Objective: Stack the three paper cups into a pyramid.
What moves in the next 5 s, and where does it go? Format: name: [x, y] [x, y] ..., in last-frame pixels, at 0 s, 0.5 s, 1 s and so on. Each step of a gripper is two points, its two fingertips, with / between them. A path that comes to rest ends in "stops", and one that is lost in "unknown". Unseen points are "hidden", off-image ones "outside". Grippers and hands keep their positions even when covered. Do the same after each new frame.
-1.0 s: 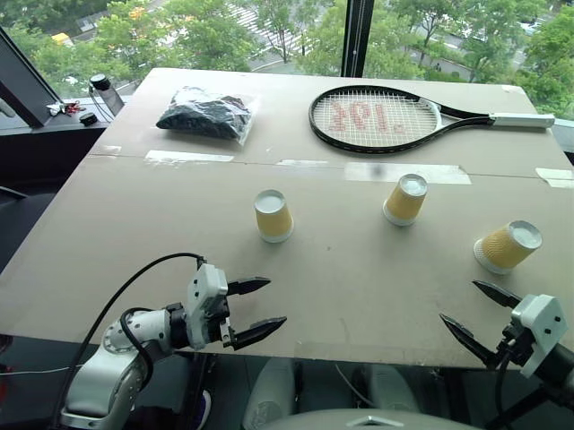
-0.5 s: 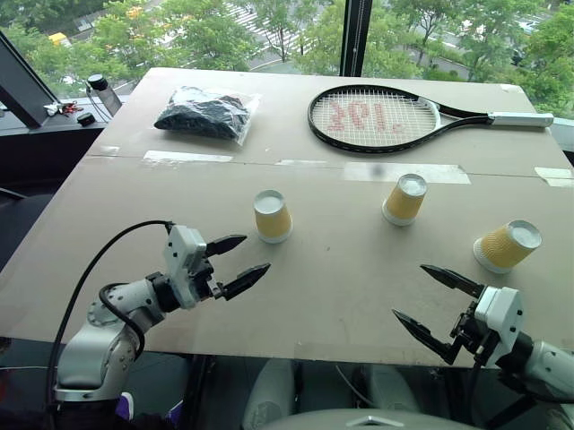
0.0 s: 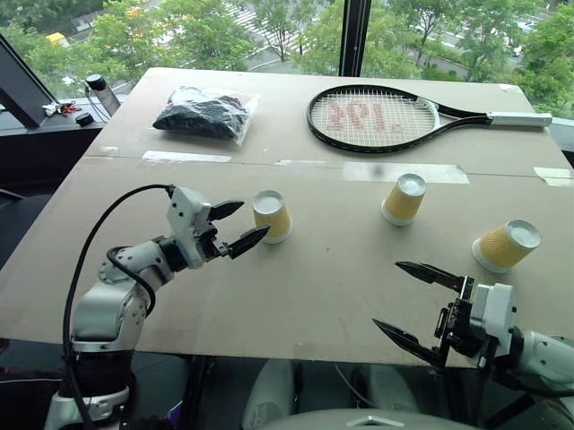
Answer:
yellow paper cup: [274, 217] [274, 217] [291, 212] [329, 214] [328, 213] stops
yellow paper cup: [404, 200] [404, 200] [404, 200] [404, 200] [404, 200] [404, 200] [404, 200] [399, 198] [396, 196] [367, 222] [361, 221]
left gripper: [245, 202]/[270, 227] [263, 192]/[284, 214] [281, 189]/[300, 210] [323, 190]/[340, 213] [322, 188]/[337, 211] [305, 191]/[321, 220] [283, 219]/[294, 254] [274, 225]/[286, 262] [265, 227]/[279, 265] [248, 242]/[255, 281] [231, 245]/[235, 287]
right gripper: [395, 263]/[372, 319] [396, 249]/[369, 305] [399, 240]/[368, 292] [415, 247]/[379, 292] [436, 254]/[397, 292] [438, 225]/[397, 256] [434, 188]/[395, 204] [418, 178]/[385, 187] [415, 179]/[388, 188] [382, 201]/[356, 219] [376, 200]/[351, 219]

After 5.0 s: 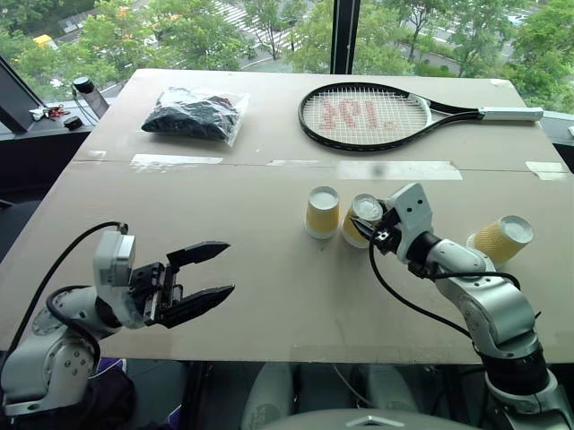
yellow paper cup: [505, 246] [505, 246] [505, 246] [505, 246] [504, 246] [489, 235] [434, 197] [378, 159] [347, 184] stops
left gripper: [231, 245]/[235, 287] [236, 240]/[242, 282] [241, 236]/[249, 278] [252, 230]/[259, 271] [275, 229]/[274, 276] [273, 231]/[270, 280] [245, 224]/[249, 266] [217, 217]/[229, 253] [201, 240]/[212, 275] [194, 248]/[205, 286] [196, 245]/[209, 280]
right gripper: [376, 200]/[351, 219] [374, 201]/[344, 222] [372, 202]/[338, 225] [410, 196]/[371, 220] [517, 201]/[469, 216] [513, 215]/[474, 221] [458, 174]/[421, 189] [403, 133]/[369, 158] [363, 158]/[336, 185] [363, 159]/[336, 189] [375, 160]/[348, 201]

